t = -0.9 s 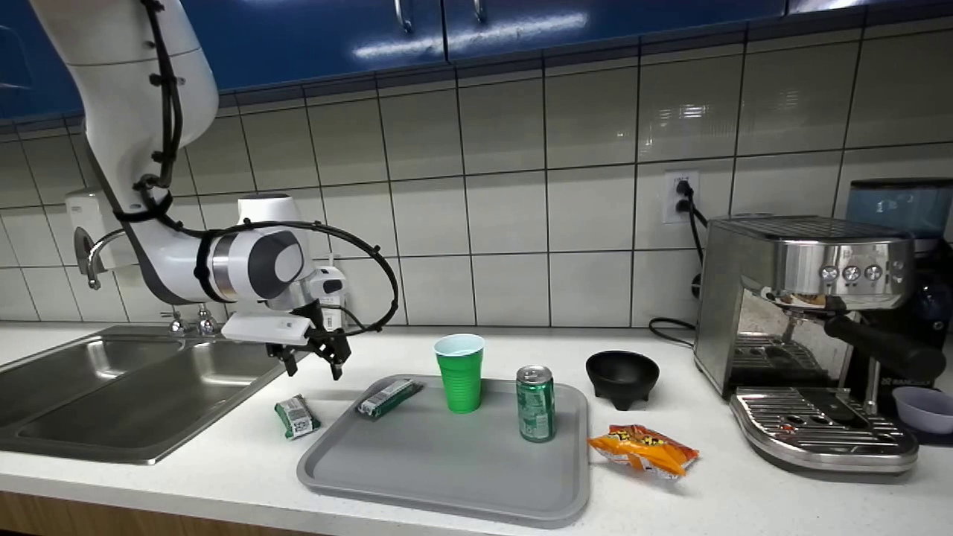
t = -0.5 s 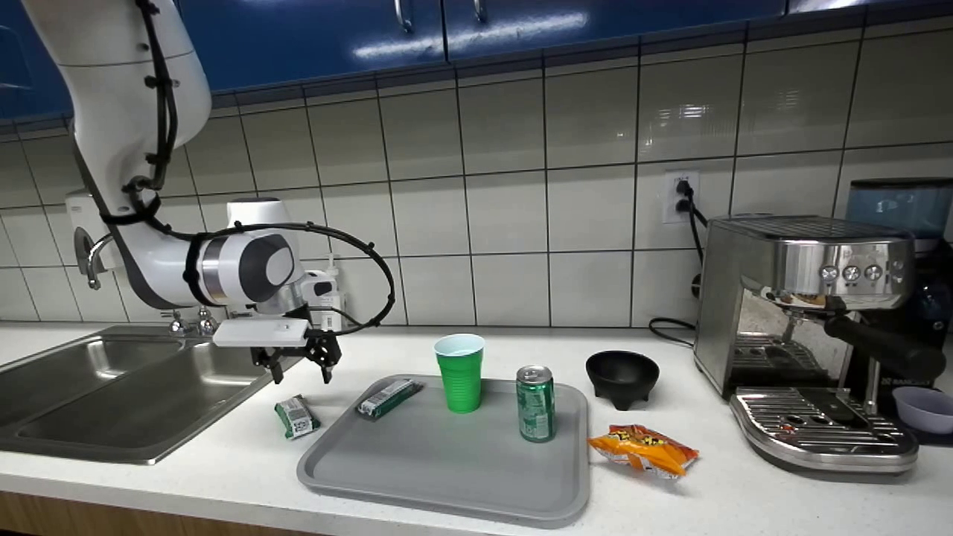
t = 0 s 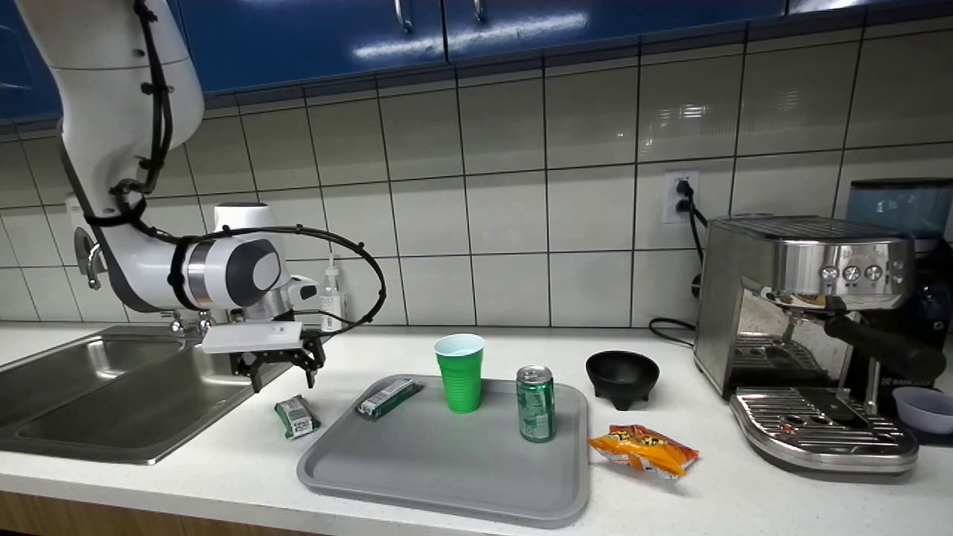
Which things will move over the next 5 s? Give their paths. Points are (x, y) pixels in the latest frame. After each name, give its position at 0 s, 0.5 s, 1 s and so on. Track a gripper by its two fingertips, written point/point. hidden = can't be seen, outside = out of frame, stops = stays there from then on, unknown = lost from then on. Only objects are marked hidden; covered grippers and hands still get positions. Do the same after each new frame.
green wrapped snack bar: (296, 415) (296, 415) (296, 415) (296, 415) (296, 415) (296, 415) (298, 415) (300, 412) (310, 403) (320, 394) (333, 390)
gripper: (310, 384)/(261, 390) (313, 393)/(263, 403) (317, 396)/(266, 410) (319, 398)/(269, 413) (318, 398)/(268, 413) (318, 400)/(268, 415) (308, 408)/(285, 415) (308, 405)/(287, 411) (311, 389)/(290, 395) (323, 380)/(302, 385) (347, 379)/(327, 384)

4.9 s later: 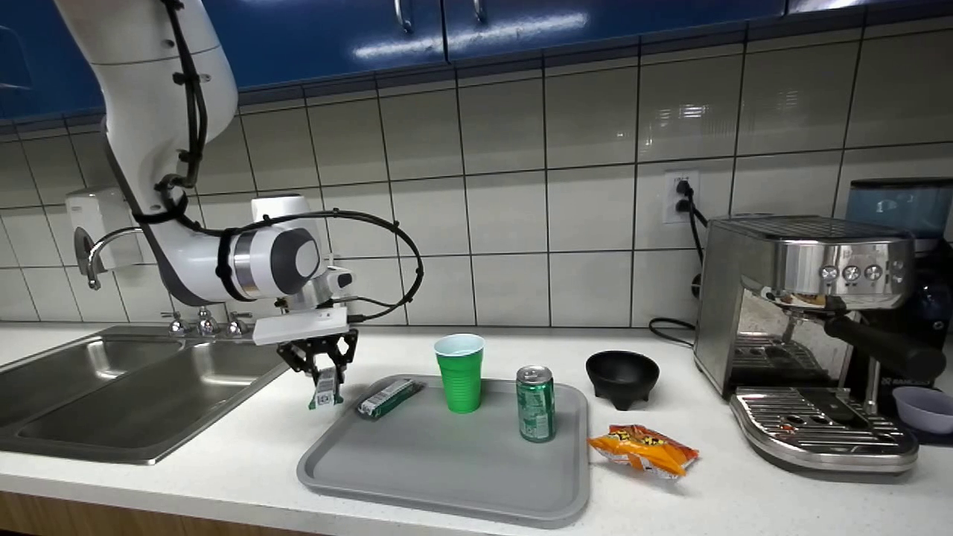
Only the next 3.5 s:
green wrapped snack bar: (328, 387) (346, 397) (365, 406) (383, 416) (389, 424) (393, 430) stops
gripper: (340, 380)/(319, 384) (369, 381)/(349, 384) (392, 391)/(372, 393) (405, 409)/(385, 409) (415, 416)/(387, 416) (417, 401)/(375, 401) (403, 377)/(362, 377) (395, 369)/(354, 369)

